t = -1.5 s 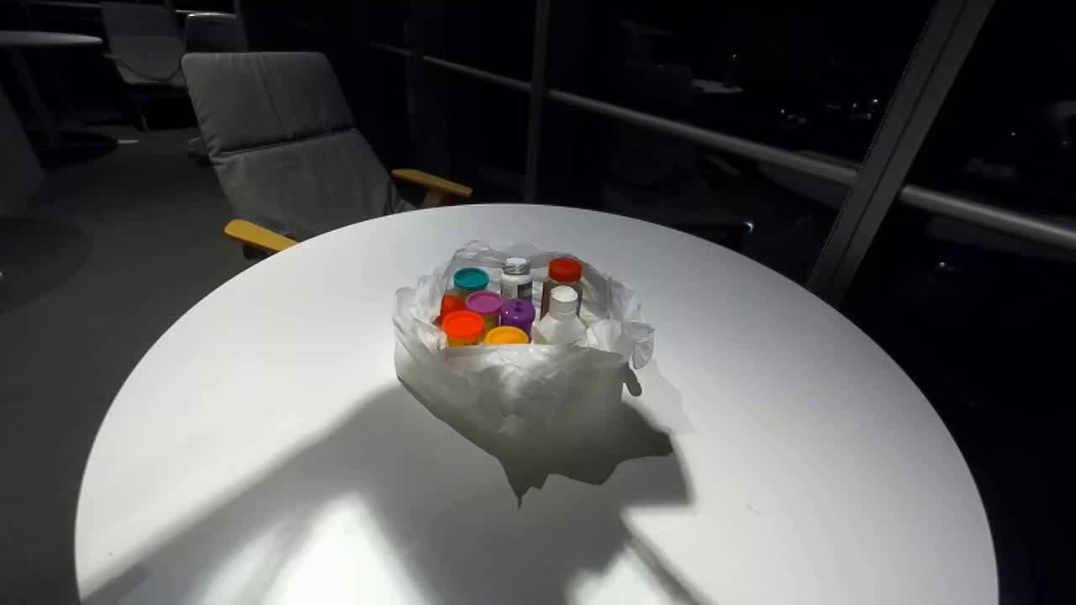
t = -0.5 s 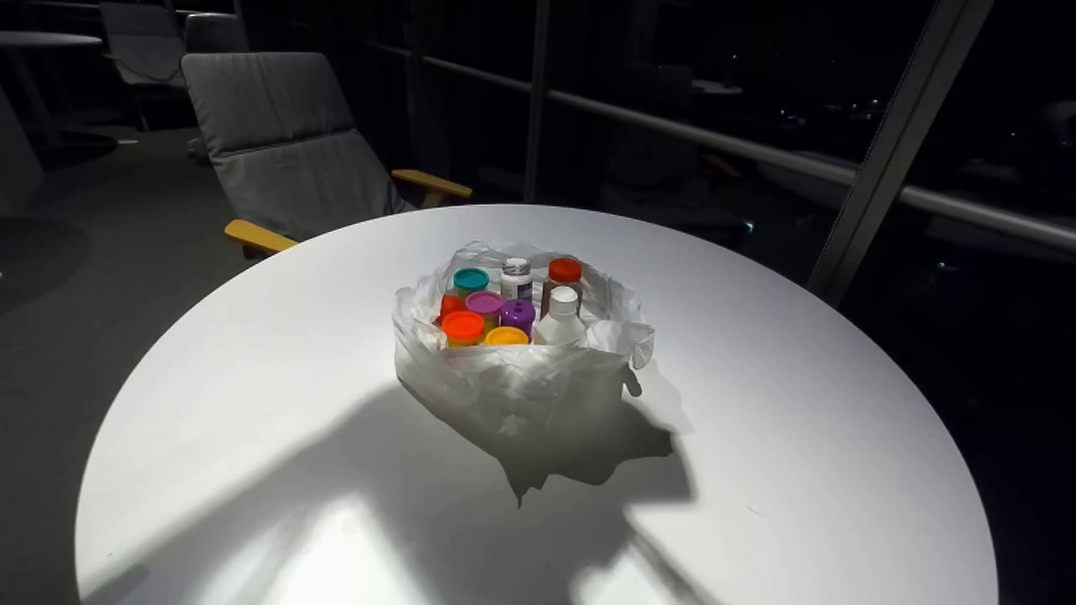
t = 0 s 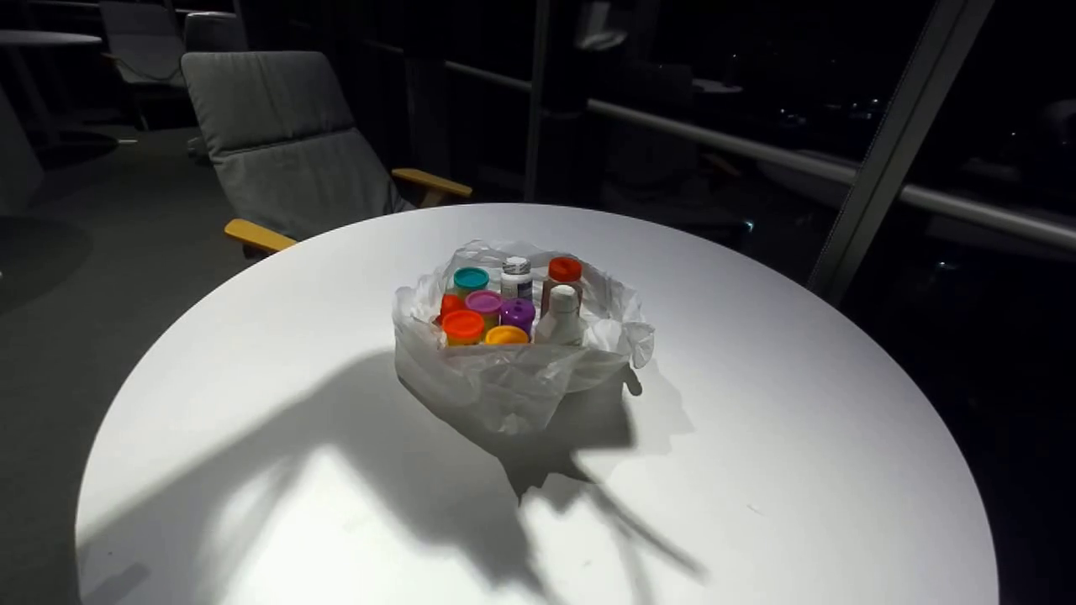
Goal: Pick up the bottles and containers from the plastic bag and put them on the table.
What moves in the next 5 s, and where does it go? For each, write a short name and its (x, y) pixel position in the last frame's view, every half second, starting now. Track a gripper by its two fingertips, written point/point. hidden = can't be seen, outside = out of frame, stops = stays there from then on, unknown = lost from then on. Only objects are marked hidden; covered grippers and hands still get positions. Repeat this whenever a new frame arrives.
white plastic bottle: (560, 331) (560, 331) (560, 331) (560, 331) (560, 331) (558, 329) (569, 266) (632, 285) (674, 411) (639, 467) (640, 466)
gripper: (573, 111)/(438, 67) (535, 259)/(465, 222) (553, 295)/(494, 266) (579, 297)/(523, 272) (596, 321)/(550, 299) (571, 321)/(551, 310) (576, 245)/(553, 236) (653, 248)/(621, 235) (694, 412)/(664, 383) (657, 465)/(632, 431) (714, 365)/(639, 311)

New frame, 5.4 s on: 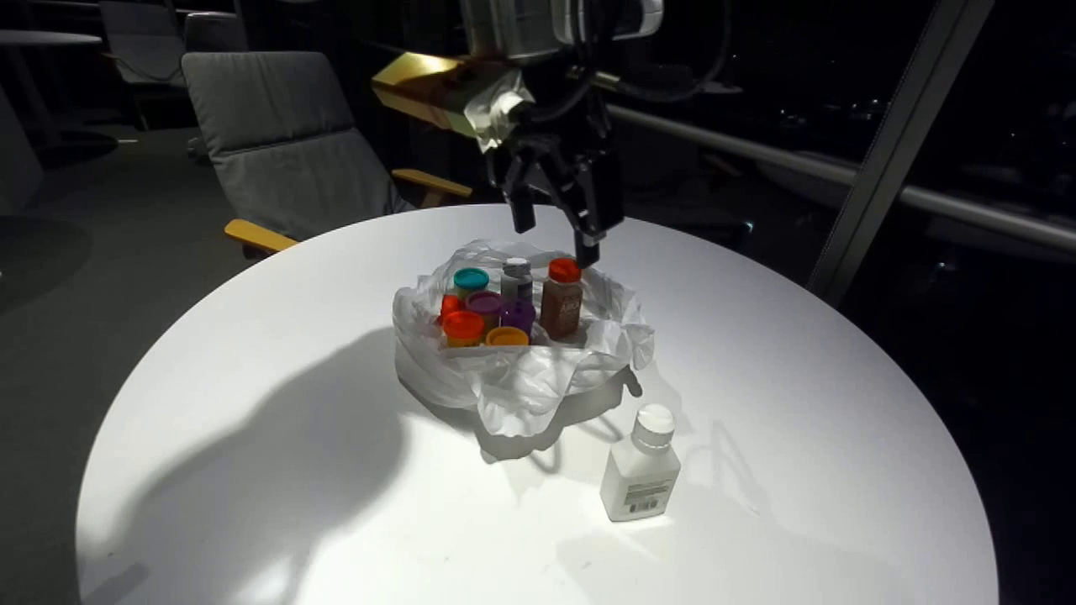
spice jar with red cap: (562, 299) (562, 299) (562, 299) (562, 299) (562, 299) (563, 300) (555, 301) (539, 303) (524, 304) (516, 346) (514, 417)
gripper: (590, 263)/(530, 232) (540, 274)/(494, 250) (575, 263)/(534, 241) (587, 268)/(549, 245) (585, 280)/(548, 256) (575, 297)/(552, 276) (572, 286)/(555, 271) (576, 215)/(553, 206) (538, 233)/(509, 223) (521, 396)/(486, 365) (521, 490)/(485, 449)

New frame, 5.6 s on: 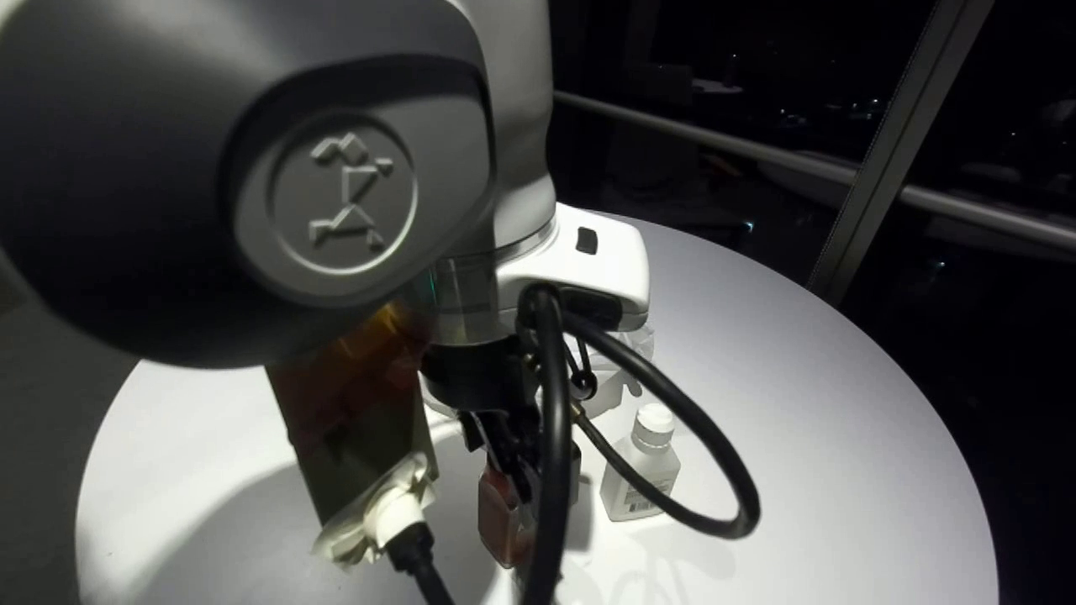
yellow tub with orange lid: hidden (506, 351) (506, 351) (506, 351) (506, 351) (506, 351) (507, 351) (512, 346) (513, 340) (483, 361) (453, 382)
gripper: (532, 512)/(480, 447) (513, 370)/(439, 328) (480, 304)/(405, 298) (515, 331)/(442, 334) (547, 332)/(476, 334) (553, 356)/(480, 352) (551, 357)/(480, 350) (543, 353)/(489, 349) (550, 313)/(512, 313) (496, 243)/(456, 245) (439, 344)/(398, 335)

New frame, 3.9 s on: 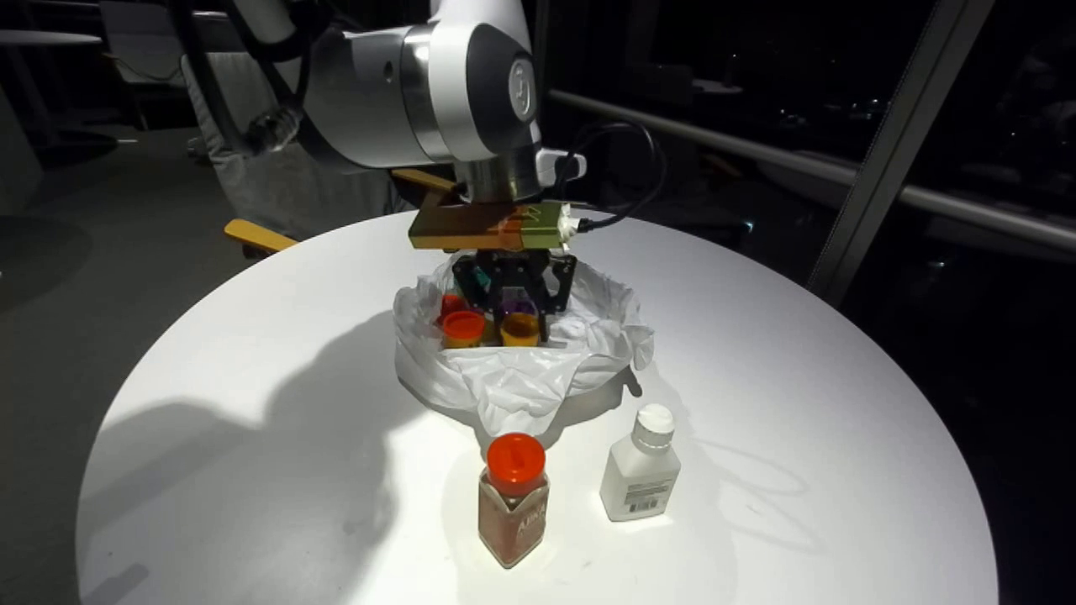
yellow tub with orange lid: (521, 334) (491, 355) (461, 376) (445, 399) (459, 426) (472, 452) stops
gripper: (544, 337)/(506, 336) (525, 243)/(486, 243) (430, 314)/(389, 311) (488, 436)/(448, 415) (502, 455)/(460, 432) (479, 374)/(408, 356) (435, 278)/(372, 263) (464, 300)/(407, 281) (474, 336)/(422, 311) (477, 339)/(427, 312) (486, 339)/(439, 312)

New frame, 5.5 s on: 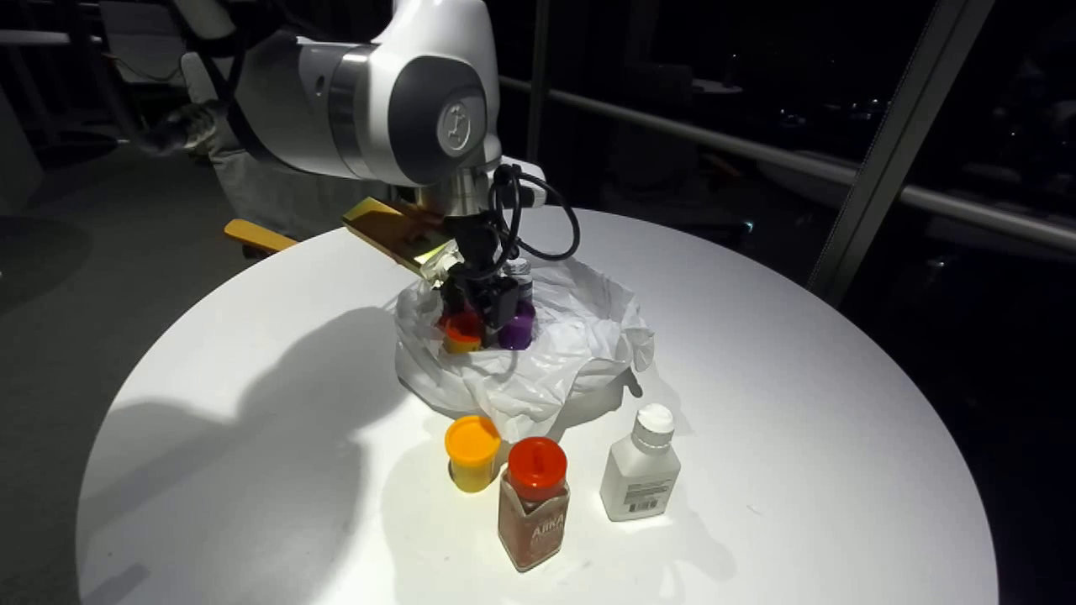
yellow tub with red lid: (464, 336) (461, 296) (440, 321) (409, 378) (378, 435) (380, 430) stops
gripper: (490, 343)/(458, 323) (486, 326)/(460, 310) (444, 220)/(416, 214) (377, 303)/(347, 294) (404, 429)/(374, 408) (398, 427)/(350, 393) (404, 298)/(345, 274) (490, 283)/(419, 280) (546, 304)/(472, 307) (533, 326)/(460, 328) (530, 320)/(463, 321)

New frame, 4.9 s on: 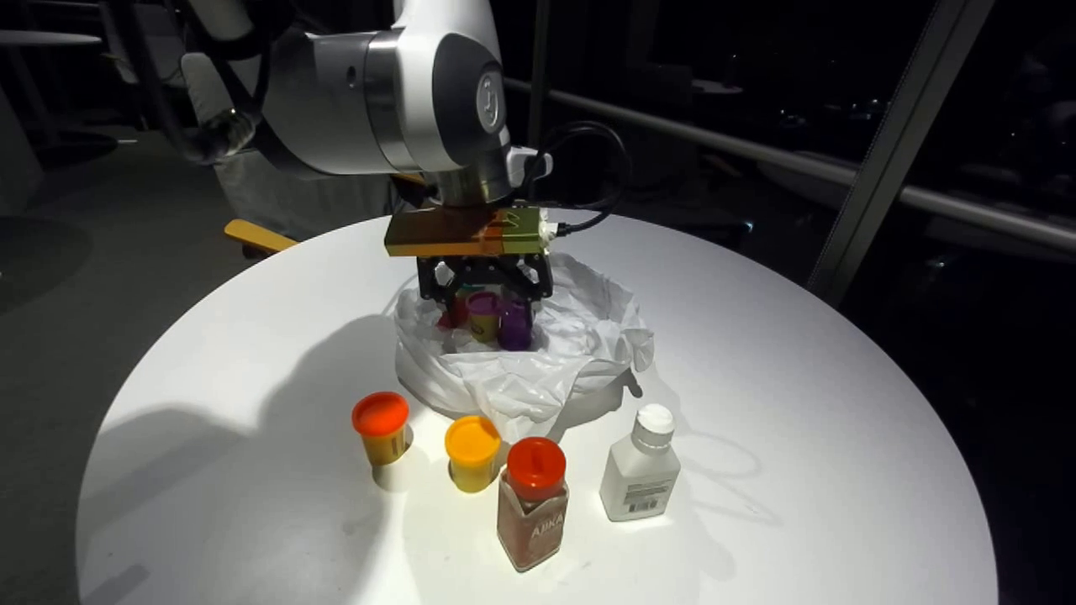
purple container: (516, 324) (516, 324) (516, 324) (515, 324) (518, 319) (513, 303) (495, 279) (434, 317) (367, 365) (339, 376) (331, 375)
gripper: (528, 323)/(459, 325) (540, 313)/(474, 315) (546, 322)/(481, 324) (544, 323)/(485, 325) (535, 324)/(501, 326) (543, 306)/(509, 307) (525, 280)/(487, 279) (415, 313)/(373, 312) (377, 370)/(337, 366) (350, 383)/(311, 378) (385, 309)/(316, 303)

